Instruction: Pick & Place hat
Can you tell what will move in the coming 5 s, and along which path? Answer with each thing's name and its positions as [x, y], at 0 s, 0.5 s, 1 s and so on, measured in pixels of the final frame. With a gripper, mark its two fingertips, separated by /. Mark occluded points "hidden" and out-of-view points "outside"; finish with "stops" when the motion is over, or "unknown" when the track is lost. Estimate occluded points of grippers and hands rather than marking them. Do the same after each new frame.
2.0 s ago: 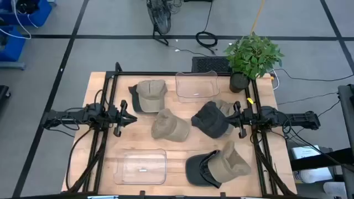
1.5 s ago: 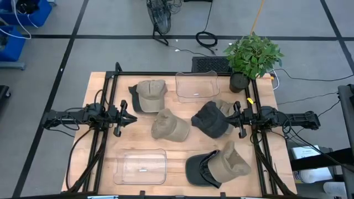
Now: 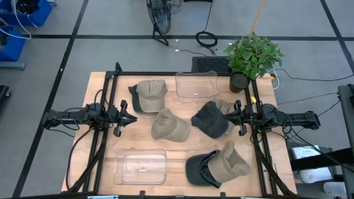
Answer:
dark baseball cap: [211, 120] [211, 120] [211, 120] [211, 120] [211, 120] [211, 120] [211, 120] [212, 121] [215, 122] [211, 114] [203, 100]
robot's left gripper: [138, 119]/[138, 121] [138, 119]/[138, 121] [138, 119]/[138, 121] [138, 119]/[138, 121] [138, 119]/[138, 121] [138, 119]/[138, 121] [138, 119]/[138, 121] [137, 117]/[137, 119] [137, 114]/[137, 114] [141, 114]/[140, 115] [140, 112]/[140, 112]
robot's right gripper: [221, 118]/[221, 118] [218, 111]/[218, 111] [198, 92]/[198, 91] [212, 93]/[217, 87] [212, 98]/[218, 89] [211, 106]/[217, 97] [211, 114]/[217, 107] [210, 117]/[216, 110] [212, 115]/[214, 113] [215, 109]/[215, 109] [209, 97]/[209, 97]

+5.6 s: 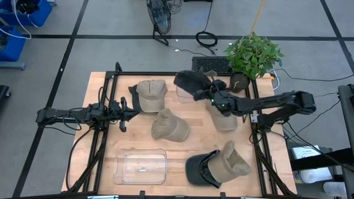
robot's left gripper: [140, 112]/[140, 112] [140, 112]/[140, 112] [140, 112]/[140, 112] [140, 110]/[140, 112] [141, 110]/[141, 112] [147, 108]/[147, 108] [157, 90]/[158, 91] [146, 83]/[152, 86] [138, 82]/[148, 84] [138, 83]/[146, 85] [143, 88]/[149, 90]
robot's right gripper: [200, 80]/[200, 80] [200, 79]/[200, 79] [199, 80]/[202, 79] [202, 82]/[206, 79] [202, 104]/[202, 104] [211, 118]/[211, 118] [218, 119]/[218, 119] [218, 119]/[218, 119] [219, 109]/[219, 109] [218, 103]/[218, 103] [218, 102]/[218, 102]

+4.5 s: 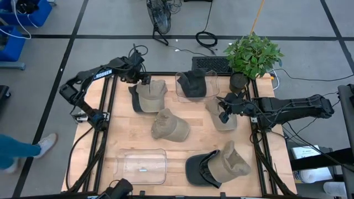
khaki baseball cap: [152, 96] [154, 98] [153, 97] [147, 92] [155, 123] [158, 153] [154, 159] [147, 159] [145, 160] [143, 160] [141, 161]
robot's left gripper: [138, 83]/[146, 85] [143, 88]/[149, 90] [148, 86]/[148, 86] [145, 80]/[145, 80] [153, 117]/[153, 117] [154, 148]/[155, 149] [149, 154]/[149, 154] [136, 152]/[137, 153] [133, 150]/[137, 151] [129, 143]/[136, 145] [128, 132]/[136, 134]
robot's right gripper: [218, 103]/[218, 103] [218, 102]/[218, 102] [218, 102]/[218, 102] [218, 102]/[218, 102] [217, 107]/[217, 107] [214, 109]/[214, 109] [212, 109]/[212, 109] stops

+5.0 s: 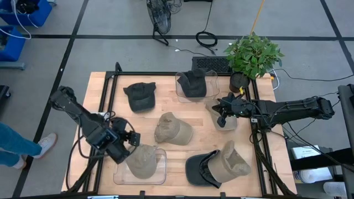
khaki baseball cap: [228, 163] [228, 163] [228, 163] [228, 163] [228, 163] [228, 163] [228, 163] [228, 163] [228, 163] [227, 162] [233, 150]
dark baseball cap: [206, 169] [206, 169] [206, 169] [206, 169] [206, 169] [206, 169] [206, 169] [206, 169] [206, 169] [206, 168] [212, 155]
robot's left gripper: [128, 132]/[136, 134] [142, 119]/[147, 122] [165, 116]/[165, 116] [162, 125]/[162, 125] [149, 124]/[149, 124] [148, 122]/[148, 122] [148, 119]/[148, 120] [148, 118]/[148, 118] stops
robot's right gripper: [211, 107]/[211, 107] [211, 108]/[211, 108] [211, 108]/[211, 108] [210, 112]/[210, 112] [204, 115]/[204, 115] [227, 150]/[227, 150] [247, 166]/[249, 166] [247, 174]/[255, 171] [236, 176]/[244, 170] [238, 170]/[240, 169] [245, 159]/[245, 159]

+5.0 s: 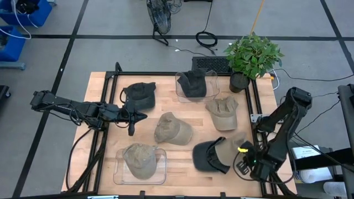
khaki baseball cap: [233, 150] [206, 145] [180, 140] [155, 148] [144, 157] [143, 163] stops
robot's left gripper: [148, 116]/[148, 116] [148, 115]/[148, 116] [148, 114]/[148, 114] [141, 109]/[142, 109] [136, 104]/[136, 105] [136, 105]/[136, 105] [136, 105]/[136, 106] [135, 106]/[135, 107] [135, 107]/[136, 107] [140, 111]/[140, 111] [154, 99]/[154, 100]
robot's right gripper: [245, 159]/[245, 159] [241, 138]/[241, 137] [200, 141]/[200, 141] [172, 146]/[172, 145] [158, 152]/[158, 152] [159, 154]/[159, 154] [160, 161]/[159, 160] [160, 164]/[158, 159] [168, 153]/[169, 145] [204, 141]/[204, 140] [210, 130]/[210, 130]

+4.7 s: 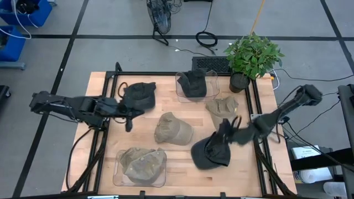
dark baseball cap: [141, 96] [141, 96] [141, 96] [141, 96] [141, 96] [141, 96] [140, 96] [141, 98] [144, 99] [152, 88] [168, 85]
robot's left gripper: [146, 111]/[146, 112] [152, 93]/[153, 94] [147, 85]/[150, 88] [141, 78]/[147, 83] [131, 75]/[140, 80] [128, 85]/[138, 89] [126, 91]/[135, 94] [129, 95]/[134, 96] [134, 92]/[135, 92] [142, 74]/[142, 74] [162, 62]/[162, 62]
robot's right gripper: [208, 139]/[208, 139] [210, 122]/[210, 122] [209, 106]/[209, 106] [208, 98]/[208, 98] [208, 94]/[208, 94] [208, 95]/[208, 95] [207, 99]/[207, 99] stops

